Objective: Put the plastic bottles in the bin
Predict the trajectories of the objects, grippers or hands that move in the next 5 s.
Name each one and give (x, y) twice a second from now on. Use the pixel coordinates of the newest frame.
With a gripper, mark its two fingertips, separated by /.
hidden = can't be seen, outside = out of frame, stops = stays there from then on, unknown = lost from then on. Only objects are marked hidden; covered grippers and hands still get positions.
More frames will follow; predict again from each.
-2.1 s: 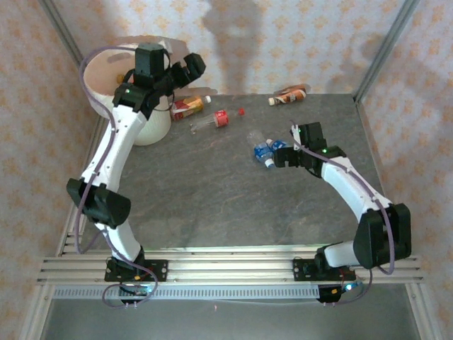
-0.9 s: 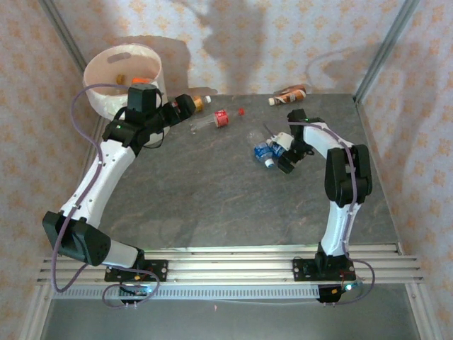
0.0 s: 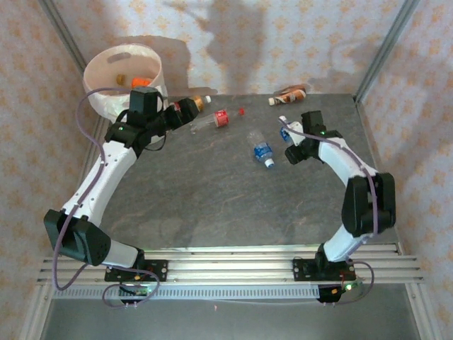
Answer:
clear water bottle with blue label: (289, 137) (284, 135) (267, 137) (251, 135) (249, 131) (243, 129) (217, 117) (168, 78) hidden hidden hidden
robot's left gripper: (173, 120)/(194, 108) (200, 127)/(219, 118) (235, 140)/(251, 136) (246, 136)/(259, 133) (250, 132)/(257, 130) (242, 129)/(250, 126) (214, 119)/(225, 115) (158, 87)/(175, 83) (122, 53)/(142, 50) (95, 52)/(113, 51) (86, 59)/(108, 57)
robot's right gripper: (292, 156)/(304, 148) (273, 156)/(287, 152) (254, 160)/(264, 158) (238, 162)/(245, 159) (236, 156)/(241, 154) (239, 156)/(253, 153) (259, 146)/(281, 146) (277, 143)/(303, 148) (278, 143)/(304, 148) (280, 142)/(306, 147) (280, 144)/(305, 151)

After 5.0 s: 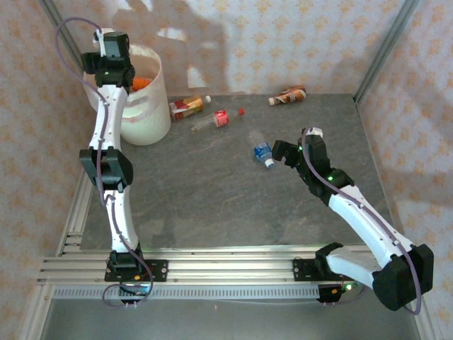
clear water bottle with blue label: (260, 148) (260, 148) (260, 148) (260, 148) (260, 148) (259, 149) (268, 147) (269, 148) (260, 141) (249, 143) (242, 141)
robot's left gripper: (86, 59)/(108, 57) (87, 64)/(114, 56) (124, 57)/(149, 41) (155, 82)/(177, 67) (154, 87)/(176, 74) (155, 87)/(177, 75) (165, 96)/(185, 84) (183, 110)/(203, 99) (226, 131)/(244, 131) (242, 131)/(257, 131) (250, 131)/(258, 130)
robot's right gripper: (280, 144)/(305, 151) (279, 144)/(304, 151) (265, 157)/(289, 158) (258, 156)/(281, 154) (252, 154)/(274, 151) (254, 158)/(267, 154) (262, 156)/(275, 154) (261, 157)/(273, 157) (248, 146)/(257, 147) (239, 151)/(246, 151) (234, 150)/(242, 149)

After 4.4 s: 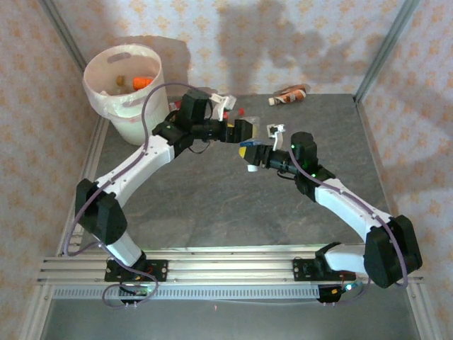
clear water bottle with blue label: (251, 143) (243, 141) (236, 139) (229, 137) (200, 116) (170, 94) (134, 69) (116, 64) (120, 64) (124, 63) hidden
robot's left gripper: (240, 131)/(255, 131) (251, 130)/(259, 130) (245, 129)/(255, 128) (229, 126)/(240, 124) (191, 101)/(204, 99) (157, 75)/(172, 71) (112, 60)/(124, 49) (96, 64)/(100, 50) (100, 62)/(104, 40) (101, 58)/(110, 32) (150, 46)/(175, 30)
robot's right gripper: (241, 150)/(248, 150) (235, 150)/(241, 149) (237, 154)/(251, 151) (248, 154)/(268, 151) (257, 148)/(279, 146) (259, 146)/(282, 145) (261, 145)/(284, 147) (263, 146)/(286, 148) (264, 147)/(288, 150) (265, 147)/(289, 150) (268, 145)/(293, 149)

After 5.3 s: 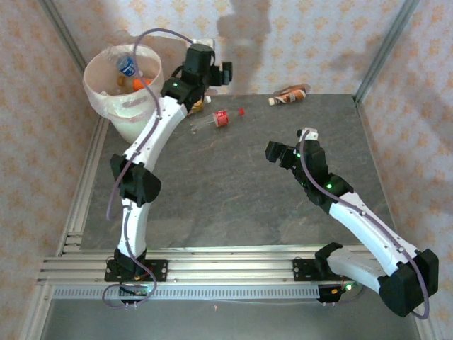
clear cola bottle with red label and cap: (216, 120) (216, 120) (216, 120) (221, 123) (217, 124) (206, 91) (167, 39) (148, 51) (134, 69) (128, 84) (128, 84)
robot's left gripper: (196, 66)/(223, 66) (204, 100)/(224, 111) (206, 116)/(222, 129) (207, 123)/(219, 133) (205, 132)/(213, 138) (200, 102)/(210, 107) (142, 44)/(156, 46) (119, 49)/(132, 50) (108, 54)/(133, 54) (105, 58)/(129, 53) (129, 59)/(153, 52)

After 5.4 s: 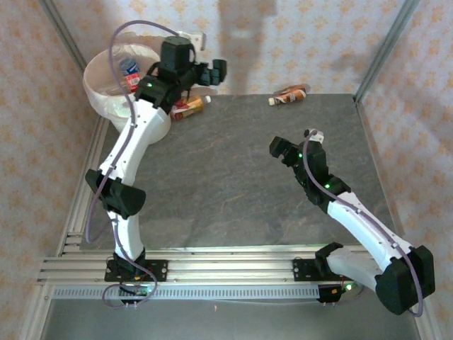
tea bottle with red and gold label: (189, 107) (189, 107) hidden hidden (192, 111) (193, 114) (195, 117) (209, 134) (228, 164) (230, 174) (230, 175)
robot's left gripper: (191, 62)/(219, 64) (200, 99)/(223, 102) (183, 102)/(205, 99) (181, 107)/(202, 102) (203, 127)/(225, 124) (202, 95)/(224, 92) (186, 102)/(207, 96) (204, 119)/(224, 112) (225, 155)/(247, 149) (225, 153)/(247, 161) (229, 156)/(239, 178)
robot's right gripper: (278, 139)/(300, 149) (288, 140)/(310, 152) (293, 140)/(317, 151) (299, 141)/(323, 152) (299, 143)/(324, 153) (300, 143)/(325, 154) (302, 144)/(327, 155) (300, 145)/(325, 156) (290, 157)/(312, 168) (282, 168)/(298, 183) (287, 168)/(303, 183)

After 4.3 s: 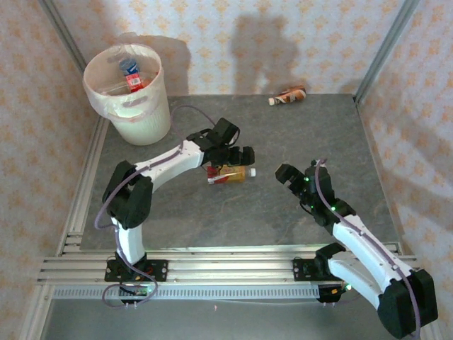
tea bottle with red and gold label: (230, 174) (230, 175) (231, 175) (224, 166) (207, 142) (183, 111) (138, 77) (117, 72) (120, 84) (126, 84) (131, 84)
robot's left gripper: (227, 162)/(250, 159) (227, 150)/(242, 170) (227, 160)/(231, 183) (226, 169)/(228, 182) (211, 141)/(220, 151) (181, 113)/(196, 116) (117, 55)/(135, 51) (95, 69)/(111, 64) (79, 69)/(106, 57) (108, 67)/(130, 53) (126, 77)/(146, 63)
robot's right gripper: (281, 169)/(299, 182) (286, 167)/(301, 182) (289, 170)/(305, 186) (290, 172)/(306, 187) (289, 169)/(306, 183) (267, 148)/(284, 155) (255, 141)/(275, 144) (262, 141)/(282, 146) (264, 141)/(284, 146) (266, 145)/(287, 150) (269, 146)/(291, 152)

